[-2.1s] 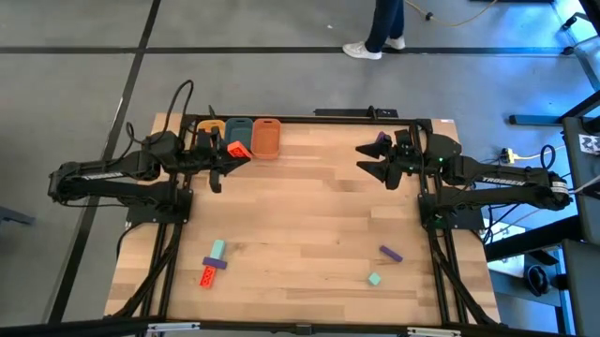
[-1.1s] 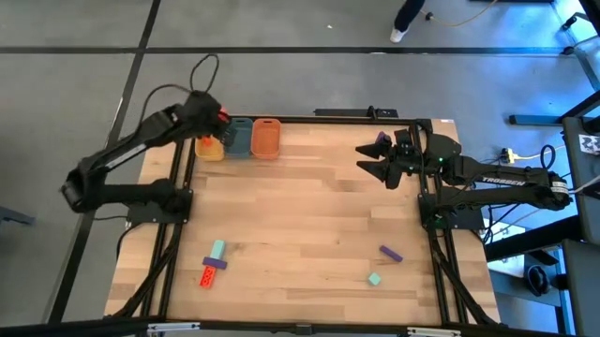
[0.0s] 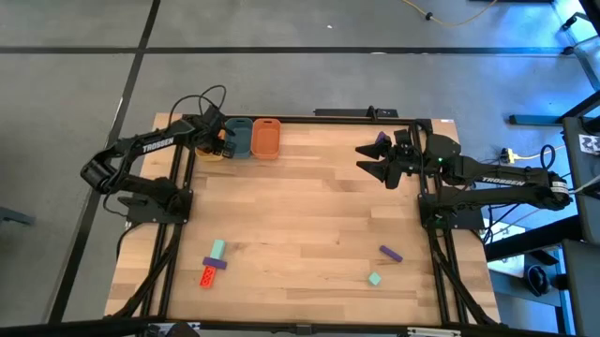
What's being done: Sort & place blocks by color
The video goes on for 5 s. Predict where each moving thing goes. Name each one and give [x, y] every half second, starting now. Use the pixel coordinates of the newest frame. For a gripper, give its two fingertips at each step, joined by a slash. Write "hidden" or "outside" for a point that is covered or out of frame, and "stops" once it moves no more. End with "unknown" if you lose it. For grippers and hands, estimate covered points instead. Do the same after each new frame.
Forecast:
robot's left gripper: [215, 147]/[219, 149] [213, 146]/[220, 148] [212, 145]/[221, 148] [218, 117]/[227, 120] [236, 122]/[241, 128] [252, 151]/[252, 161] [251, 156]/[250, 167] [251, 156]/[250, 167] [252, 165]/[252, 175] [224, 222]/[229, 228] [205, 266]/[214, 270]

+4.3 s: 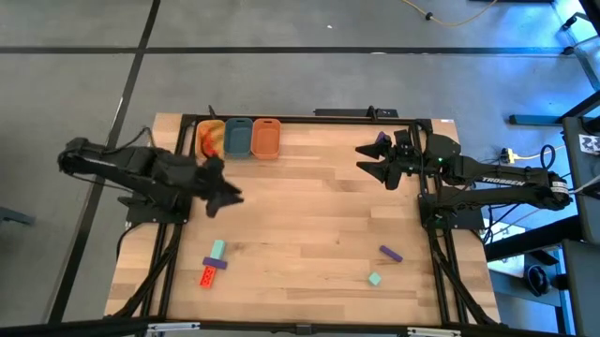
red toy brick: [207, 276] hidden hidden hidden hidden hidden hidden hidden hidden [231, 242] [246, 190]
robot's left gripper: [240, 197]/[243, 204] [209, 251]/[217, 256] [202, 275]/[212, 279] [203, 273]/[213, 277] [202, 270]/[213, 274] [201, 270]/[214, 275] [201, 269]/[214, 274] [203, 271]/[215, 275] [205, 272]/[213, 276] [218, 268]/[221, 272] [261, 174]/[263, 181]

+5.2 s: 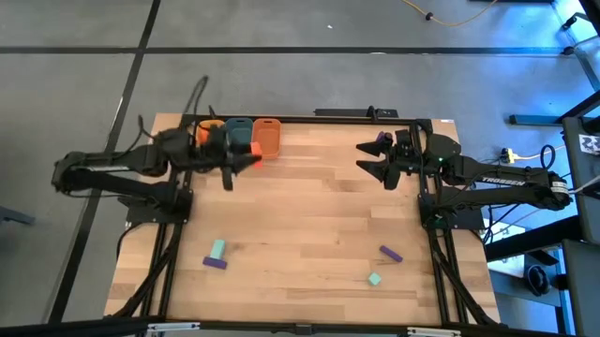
red toy brick: [256, 155] [256, 153] [248, 149] [230, 143] [211, 138] [215, 143] stops
robot's left gripper: [260, 148]/[261, 156] [260, 145]/[261, 153] [259, 144]/[261, 151] [231, 108]/[238, 112] [215, 133]/[221, 134] [212, 140]/[219, 140] [211, 139]/[221, 140] [225, 108]/[234, 110] [240, 121]/[243, 131] [253, 151]/[252, 162] [253, 150]/[252, 162]

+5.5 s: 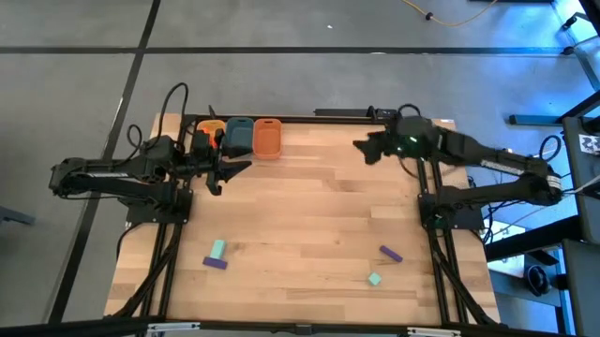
long purple block: hidden [380, 139] [380, 139] [382, 138] [372, 133] [349, 144] [331, 157] [327, 161] [310, 164] [295, 165] [294, 165]
robot's left gripper: [253, 151]/[252, 162] [253, 150]/[252, 162] [252, 147]/[252, 158] [252, 147]/[252, 158] [252, 147]/[252, 158] [252, 147]/[252, 158] [252, 148]/[252, 159] [252, 148]/[252, 159] [267, 152]/[266, 163] [284, 163]/[282, 174] [296, 163]/[295, 174]
robot's right gripper: [354, 142]/[369, 135] [374, 135]/[393, 130] [376, 139]/[391, 135] [381, 137]/[384, 136] [375, 126]/[378, 125] [352, 143]/[353, 140] [331, 163]/[331, 160] [333, 160]/[333, 157] [316, 162]/[316, 159] [299, 164]/[300, 161] [299, 167]/[299, 163]

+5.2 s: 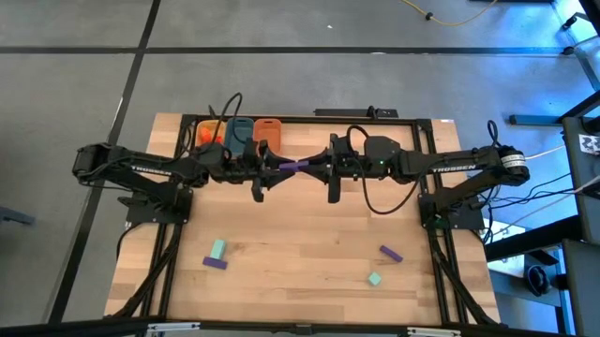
long purple block: [294, 166] [294, 166] [288, 164] [259, 156] [237, 152] [236, 140] [240, 123] [240, 134] hidden hidden hidden
robot's left gripper: [295, 164]/[295, 172] [295, 167]/[295, 169] [295, 167]/[295, 169] [255, 155]/[255, 158] [238, 153]/[238, 155] [239, 138]/[240, 140] [228, 107]/[231, 108] [237, 131]/[239, 131] [237, 133]/[239, 133] [233, 129]/[237, 130] [239, 124]/[244, 125]
robot's right gripper: [299, 166]/[299, 163] [299, 171]/[299, 164] [301, 168]/[303, 153] [337, 160]/[340, 143] [344, 161]/[346, 146] stops

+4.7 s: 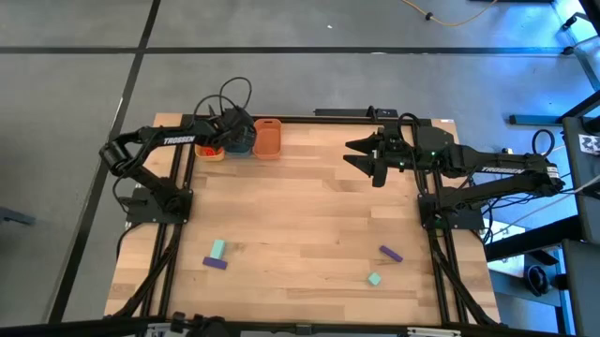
robot's left gripper: [234, 129]/[238, 130] [248, 111]/[253, 113] [260, 150]/[260, 156] [261, 158]/[261, 165] [261, 158]/[260, 164] [260, 157]/[260, 163] stops
robot's right gripper: [344, 157]/[346, 145] [344, 157]/[346, 144] [344, 158]/[346, 144] [344, 158]/[346, 144] [344, 159]/[346, 145] [367, 218]/[372, 209] [389, 249]/[399, 241] [388, 255]/[400, 245] [389, 255]/[400, 245] [392, 252]/[395, 250] [394, 253]/[396, 250]

